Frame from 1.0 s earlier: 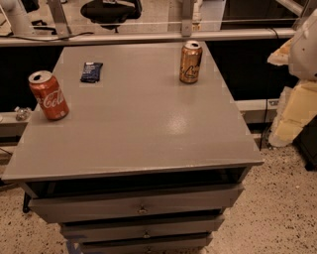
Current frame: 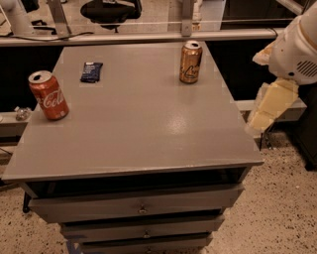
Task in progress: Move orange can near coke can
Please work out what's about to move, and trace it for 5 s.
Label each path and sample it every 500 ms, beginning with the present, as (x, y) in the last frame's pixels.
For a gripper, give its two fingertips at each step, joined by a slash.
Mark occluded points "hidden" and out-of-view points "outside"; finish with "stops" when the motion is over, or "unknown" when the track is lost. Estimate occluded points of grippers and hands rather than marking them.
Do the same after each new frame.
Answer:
orange LaCroix can: (191, 62) (191, 62) (191, 62) (191, 62) (191, 62) (191, 62) (191, 62) (190, 61) (190, 57) (184, 52) (180, 51)
robot gripper: (250, 130)/(254, 59) (226, 113)/(237, 52) (209, 98)/(225, 46) (203, 87)/(224, 45) (194, 77)/(216, 46) (185, 73)/(209, 46) (183, 70)/(201, 50) (183, 66)/(194, 52) (183, 62)/(192, 50) (176, 57)/(186, 45) (172, 56)/(182, 43)

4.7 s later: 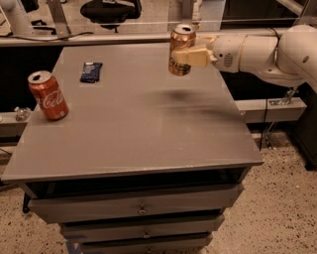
orange LaCroix can: (182, 50) (179, 51) (159, 58) (130, 66) (105, 76) (89, 84) (77, 91) (71, 94) (70, 94) (71, 92) (73, 91)
robot gripper: (174, 56)/(184, 43) (171, 57)/(181, 44) (152, 64)/(162, 50) (123, 73)/(133, 57) (96, 82)/(107, 66) (80, 90)/(91, 73) (68, 97)/(79, 79) (63, 100)/(74, 82) (62, 100)/(73, 82) (64, 100)/(76, 78) (67, 104)/(83, 68)

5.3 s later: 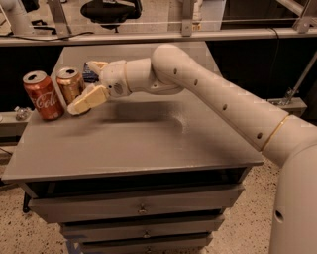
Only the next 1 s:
robot gripper: (70, 110)/(88, 64) (94, 102)/(114, 55) (124, 89)/(147, 38)

